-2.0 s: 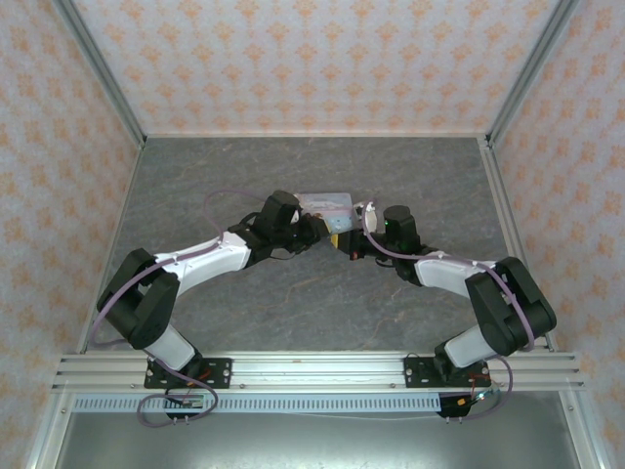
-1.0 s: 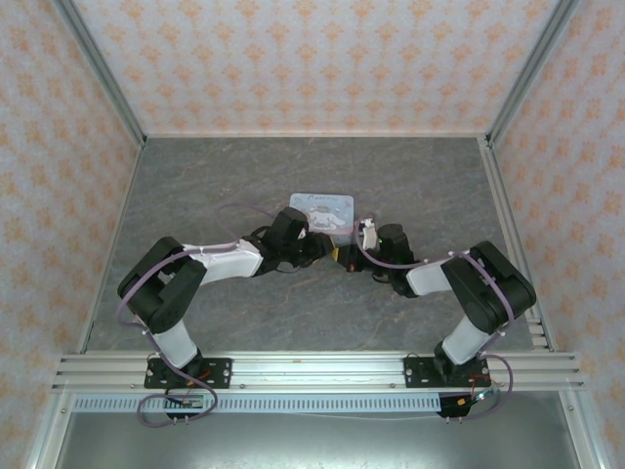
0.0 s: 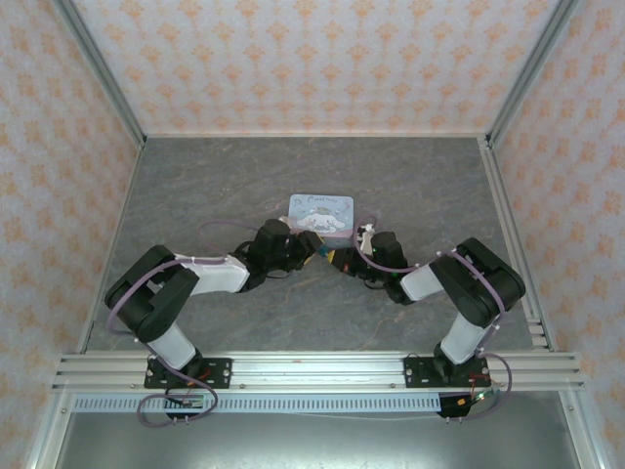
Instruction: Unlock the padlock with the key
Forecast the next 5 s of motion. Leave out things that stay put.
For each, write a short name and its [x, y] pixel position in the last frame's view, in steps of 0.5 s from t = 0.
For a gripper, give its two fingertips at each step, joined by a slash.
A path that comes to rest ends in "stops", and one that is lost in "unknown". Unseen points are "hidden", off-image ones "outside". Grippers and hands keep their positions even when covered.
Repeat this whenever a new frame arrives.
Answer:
robot's right gripper: [330, 256]/[330, 256] [329, 257]/[329, 257] [328, 257]/[328, 257] [328, 254]/[331, 257] [346, 246]/[357, 247] [349, 252]/[365, 242] [346, 265]/[357, 249] [335, 264]/[344, 249] [330, 257]/[336, 246] [329, 257]/[334, 248] [329, 254]/[329, 254]

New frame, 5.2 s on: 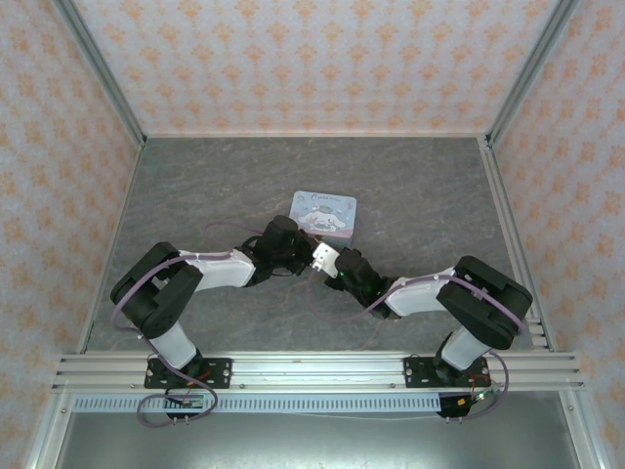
light blue cartoon tin box: [322, 219] [320, 220] [318, 220] [316, 220] [316, 218] [316, 218] [316, 222] [317, 233] stops
small blue padlock: hidden [315, 249] [315, 249] [314, 249] [310, 251] [309, 252] [308, 255] [308, 264] stops
small metal key: hidden hidden hidden [314, 258] [307, 260] [304, 260] [303, 261] [300, 264] [302, 267] stops
robot's left gripper: [321, 249]/[321, 249] [318, 254]/[323, 248] [291, 246]/[302, 231] [264, 247]/[281, 232] [265, 226]/[284, 212] [279, 217]/[298, 206] [280, 225]/[295, 216] [283, 243]/[298, 234] stops
robot's right gripper: [329, 255]/[329, 255] [325, 259]/[325, 259] [323, 259]/[323, 258] [314, 261]/[315, 261] [319, 260]/[325, 264] [326, 251]/[342, 257] [321, 252]/[340, 258] [314, 256]/[329, 261] [312, 258]/[326, 261] [310, 260]/[320, 262] [311, 260]/[318, 261]

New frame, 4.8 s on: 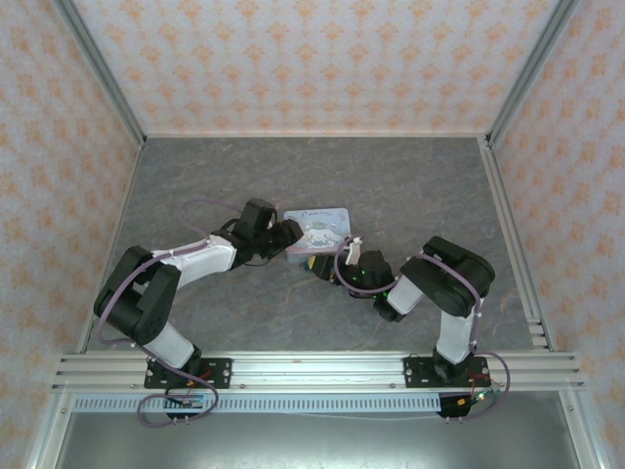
small blue padlock: [310, 266] [310, 266] [310, 266] [315, 263] [321, 262] [336, 266] [344, 273] [343, 285] [341, 296] stops
small metal key: [303, 268] [303, 270] [303, 270] [311, 268] [320, 267] [332, 271] [340, 278] [340, 291] [340, 304] [340, 310] [340, 310]
robot's left gripper: [285, 244]/[299, 234] [284, 243]/[298, 233] [283, 243]/[298, 233] [283, 243]/[298, 233] [283, 243]/[298, 232] [277, 244]/[298, 232] [256, 217]/[282, 208] [224, 219]/[254, 211] [216, 228]/[247, 219] [191, 227]/[226, 218] [162, 243]/[198, 229]
robot's right gripper: [310, 260]/[319, 261] [313, 260]/[318, 260] [317, 261]/[317, 261] [322, 261]/[322, 261] [329, 258]/[329, 258] [343, 256]/[343, 256] [357, 276]/[357, 276] [355, 300]/[355, 300] [344, 291]/[348, 291] [362, 244]/[378, 245] [407, 223]/[441, 230]

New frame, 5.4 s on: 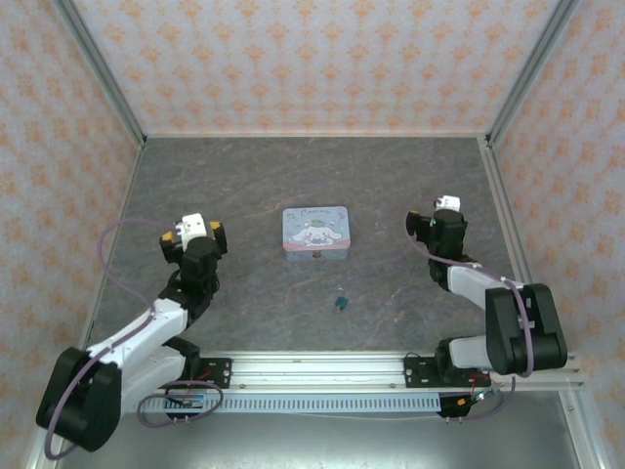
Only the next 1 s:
robot's left gripper: [172, 233]/[208, 224] [194, 225]/[229, 225] [183, 219]/[218, 214]

